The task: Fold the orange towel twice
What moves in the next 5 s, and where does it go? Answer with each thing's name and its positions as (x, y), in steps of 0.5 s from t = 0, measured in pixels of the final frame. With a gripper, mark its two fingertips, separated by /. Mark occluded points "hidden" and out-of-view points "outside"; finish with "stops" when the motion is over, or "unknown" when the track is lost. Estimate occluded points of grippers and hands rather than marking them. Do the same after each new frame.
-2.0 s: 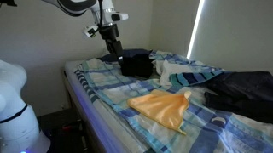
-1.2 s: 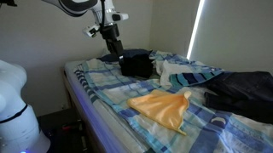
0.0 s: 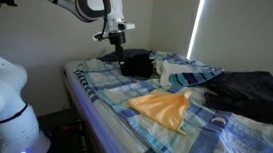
gripper: (123, 68)/(121, 63) (133, 70)/(134, 65) (146, 73)/(146, 68) (146, 72)/(146, 67) (144, 76)/(147, 71) (150, 77)/(154, 74) (161, 82)/(166, 79) (166, 89)/(171, 87) (166, 95)/(171, 93) stops

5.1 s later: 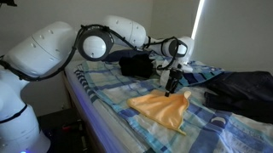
orange towel: (162, 108) (162, 108) (162, 108) (162, 108) (162, 108) (164, 107) (167, 105) (166, 103) (164, 105) (162, 106) (160, 108)
gripper: (167, 96)/(171, 94) (169, 95)/(172, 93) (169, 96)/(171, 95) (168, 97)/(171, 95) (169, 97)/(170, 97) (171, 93)/(172, 93) (175, 83)/(175, 83) (172, 79)/(173, 79) (162, 81)/(162, 81) (152, 89)/(152, 88) (142, 95)/(143, 95)

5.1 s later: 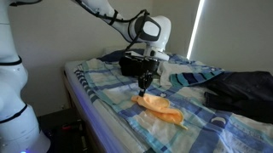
gripper: (142, 96)/(142, 96) (140, 100)/(142, 99) (143, 96)/(149, 93) (148, 87)/(156, 82) (152, 91)/(160, 86) (158, 99)/(167, 96) (157, 103)/(167, 100) (153, 105)/(163, 103) (154, 107)/(160, 106) (158, 105)/(158, 104) (165, 95)/(166, 95)

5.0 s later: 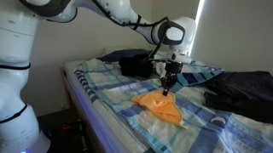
gripper: (165, 95)/(166, 95) (171, 84)/(172, 84) (171, 84)/(172, 84) (171, 94)/(172, 94) (177, 100)/(177, 99) (175, 107)/(176, 106) (169, 111)/(170, 111) (162, 106)/(168, 105) (160, 95)/(170, 93) (155, 95)/(167, 96) (165, 93)/(179, 96)

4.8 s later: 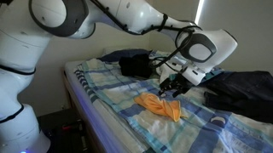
orange towel: (159, 106) (159, 106) (159, 106) (159, 106) (159, 106) (159, 101) (157, 96) (152, 97) (147, 97) stops
gripper: (160, 95)/(173, 97) (171, 94)/(186, 97) (174, 103)/(189, 107) (173, 110)/(184, 114) (171, 107)/(173, 108) (172, 97)/(173, 97) (169, 87)/(169, 87) (157, 86)/(158, 86) (145, 87)/(146, 87) (141, 92)/(141, 92) (145, 92)/(146, 92)

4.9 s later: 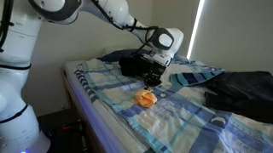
gripper: (145, 92)/(146, 92) (145, 92)/(145, 92) (143, 94)/(143, 94) (142, 96)/(142, 96) (143, 95)/(145, 95) (141, 89)/(150, 92) (141, 84)/(153, 87) (135, 81)/(148, 86) (132, 80)/(145, 86) (133, 83)/(147, 89) (135, 87)/(146, 91)

